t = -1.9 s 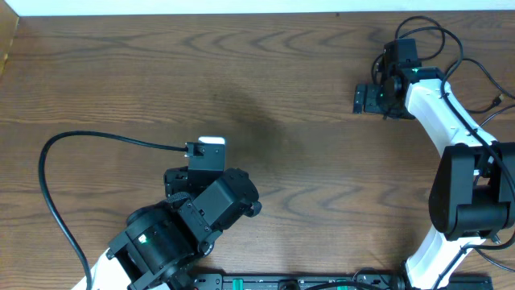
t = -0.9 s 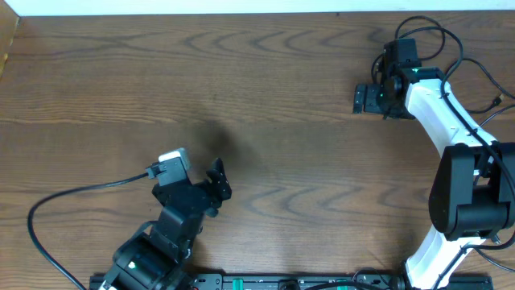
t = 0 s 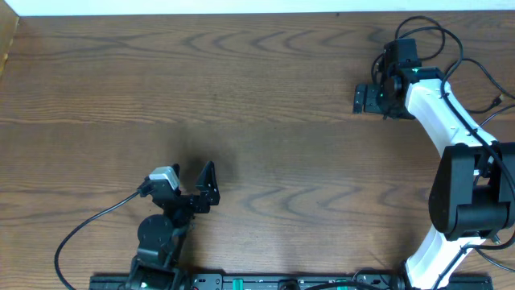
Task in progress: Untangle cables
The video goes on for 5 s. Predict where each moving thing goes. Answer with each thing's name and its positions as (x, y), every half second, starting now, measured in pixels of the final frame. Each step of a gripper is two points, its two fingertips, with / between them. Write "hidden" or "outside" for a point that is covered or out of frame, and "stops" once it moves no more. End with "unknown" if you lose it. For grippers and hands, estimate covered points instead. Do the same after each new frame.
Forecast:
robot's left gripper: (183, 162)/(216, 164) (171, 158)/(208, 165) (163, 157)/(202, 165) (154, 160)/(194, 163) stops
robot's right gripper: (358, 104)/(395, 109) (358, 104)/(395, 109) (358, 104)/(395, 109) (358, 104)/(395, 109) (358, 104)/(395, 109) (358, 104)/(395, 109) (358, 104)/(395, 109) (358, 104)/(395, 109) (370, 70)/(414, 74) (406, 76)/(462, 83) (399, 117)/(447, 126)

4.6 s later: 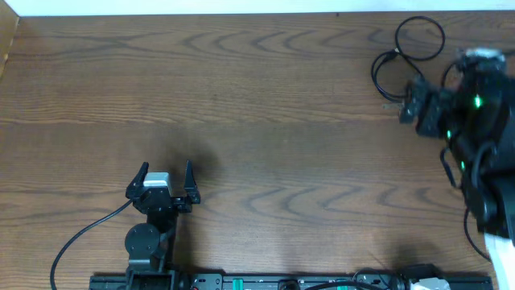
robot's right gripper: (410, 86)/(465, 93) (398, 119)/(444, 128) (395, 136)/(438, 143) (391, 153)/(430, 159) (390, 158)/(430, 164) (380, 162)/(425, 160) stops

